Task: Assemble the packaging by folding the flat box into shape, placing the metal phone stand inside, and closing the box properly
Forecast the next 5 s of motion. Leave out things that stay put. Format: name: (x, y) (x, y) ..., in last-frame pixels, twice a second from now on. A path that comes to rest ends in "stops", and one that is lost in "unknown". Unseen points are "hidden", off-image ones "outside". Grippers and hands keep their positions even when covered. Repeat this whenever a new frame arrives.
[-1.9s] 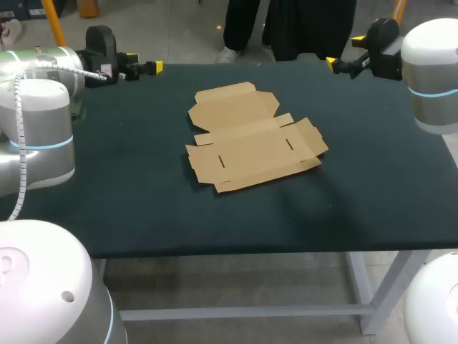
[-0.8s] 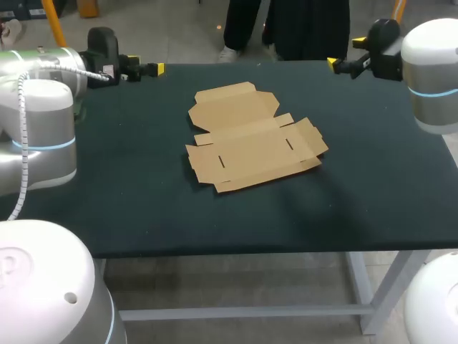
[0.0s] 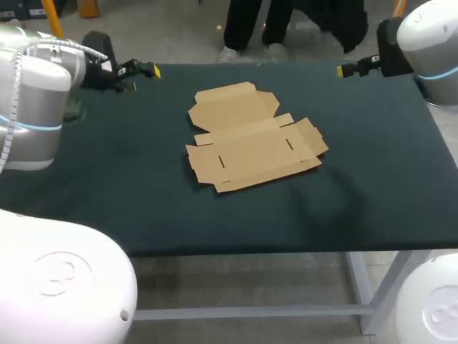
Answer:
flat brown cardboard box: (251, 139) (251, 139) (251, 139) (251, 139) (251, 139) (251, 139) (251, 139) (251, 139) (245, 141) (234, 144) (226, 147)
robot's left gripper: (142, 80) (145, 90) (147, 92) (152, 112) (162, 135) (175, 145) (184, 152) (188, 155) (182, 154) (167, 148) (159, 152)
robot's right gripper: (356, 68) (359, 76) (355, 78) (355, 91) (354, 96) (353, 99) (352, 103) (353, 105) stops

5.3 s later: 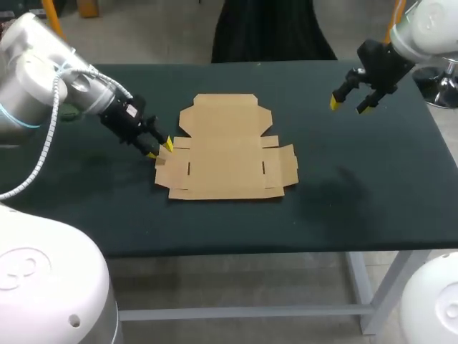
flat brown cardboard box: (225, 149) (225, 149) (226, 149) (226, 152) (223, 160) (224, 164) (224, 166) (224, 165) (224, 163) (219, 159) (217, 158)
robot's left gripper: (162, 150) (158, 160) (161, 163) (158, 165) (153, 171) (153, 181) (145, 167) (155, 166) (152, 163) (148, 158) (143, 154)

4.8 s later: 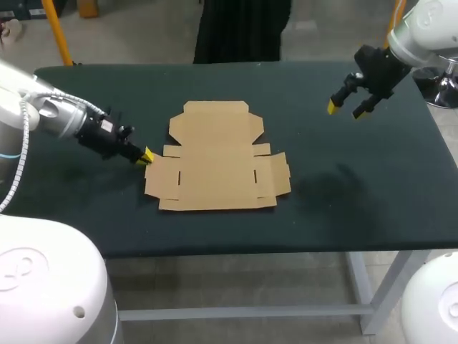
robot's left gripper: (147, 158) (136, 138) (133, 121) (134, 123) (133, 125) (134, 125) (139, 128) (142, 135) (143, 142) (145, 146) (148, 148)
robot's right gripper: (346, 112) (345, 110) (339, 112) (334, 118) (330, 120) (330, 120) (320, 122) (305, 128) (295, 135) (289, 141) (283, 143)

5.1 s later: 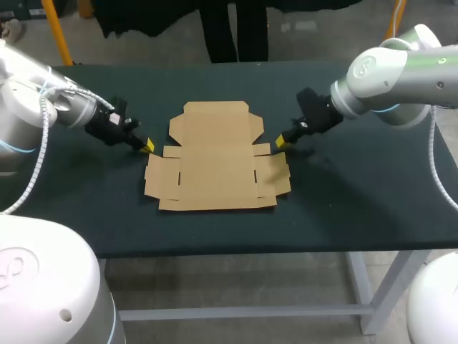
robot's left gripper: (148, 148) (151, 149) (153, 150) (154, 151) (158, 152) (161, 153) (163, 151) (164, 151) (165, 151) (168, 147) (168, 147)
robot's right gripper: (282, 143) (280, 147) (278, 150) (278, 150) (277, 149) (275, 149) (276, 149) (277, 151) (273, 148) (271, 147) (268, 147)

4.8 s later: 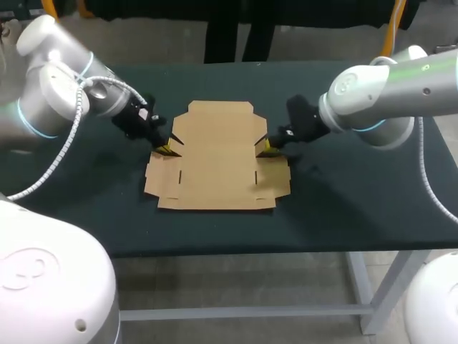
robot's left gripper: (167, 147) (168, 148) (172, 148) (175, 149) (177, 149) (180, 149) (182, 150) (183, 150) (185, 151) stops
robot's right gripper: (269, 147) (266, 146) (264, 145) (261, 144) (260, 144) (258, 144) (256, 144) (254, 145) stops

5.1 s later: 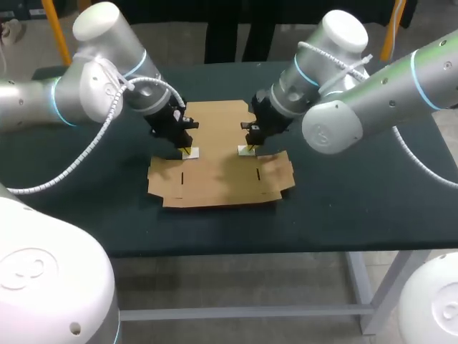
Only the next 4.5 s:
robot's left gripper: (187, 148) (174, 140) (164, 137) (155, 132) (145, 136) (134, 155) (128, 179) (129, 194) (130, 194) (139, 195)
robot's right gripper: (253, 146) (267, 138) (278, 134) (299, 129) (312, 130) (322, 144) (332, 169) (336, 181) (336, 183) (324, 189)

